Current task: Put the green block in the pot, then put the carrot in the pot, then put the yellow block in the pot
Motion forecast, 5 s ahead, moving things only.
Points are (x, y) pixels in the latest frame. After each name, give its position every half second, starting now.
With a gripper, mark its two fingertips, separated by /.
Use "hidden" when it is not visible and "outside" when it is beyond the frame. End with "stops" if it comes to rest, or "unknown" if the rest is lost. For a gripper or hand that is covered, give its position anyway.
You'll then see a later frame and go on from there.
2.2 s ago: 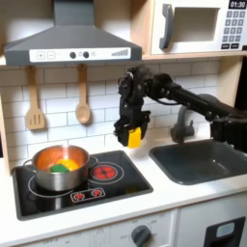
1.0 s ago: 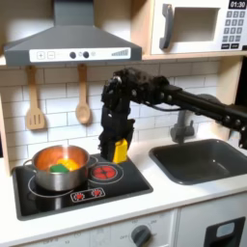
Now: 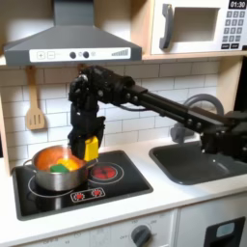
yellow block: (90, 149) (85, 141) (81, 136) (82, 154) (82, 157) (78, 150) (76, 147) (73, 149) (73, 161) (67, 164) (69, 165)
green block: (59, 170) (59, 170) (59, 170) (59, 170) (59, 170) (59, 170) (59, 170) (59, 170) (58, 170) (55, 170) (52, 168)
gripper: (80, 153)/(91, 145) (74, 147)/(85, 140) (71, 139)/(82, 133) (70, 157)/(81, 149) (71, 161)/(82, 153) (66, 153)/(78, 146) (64, 152)/(75, 144) (59, 149)/(73, 141) (61, 145)/(77, 136) (69, 148)/(84, 139) (79, 143)/(94, 135)

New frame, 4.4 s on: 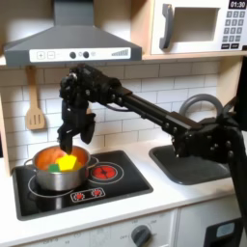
green block: (55, 170) (53, 169) (51, 167) stops
gripper: (67, 148)/(83, 138) (76, 145)/(92, 136) (94, 142)/(109, 133) (103, 140)/(118, 131) (111, 149)/(121, 143) (118, 151)/(119, 151) (118, 161)/(118, 161) (116, 169)/(116, 169) (115, 173)/(115, 173) (113, 177)/(113, 177) (106, 179)/(106, 179)

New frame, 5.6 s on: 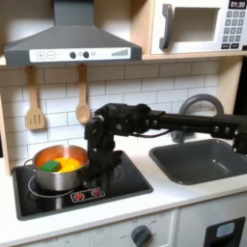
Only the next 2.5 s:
gripper: (102, 184)/(102, 184) (100, 185)/(100, 185) (102, 185)/(102, 185) (103, 190)/(103, 190) (102, 190)/(102, 190) (110, 181)/(110, 181)

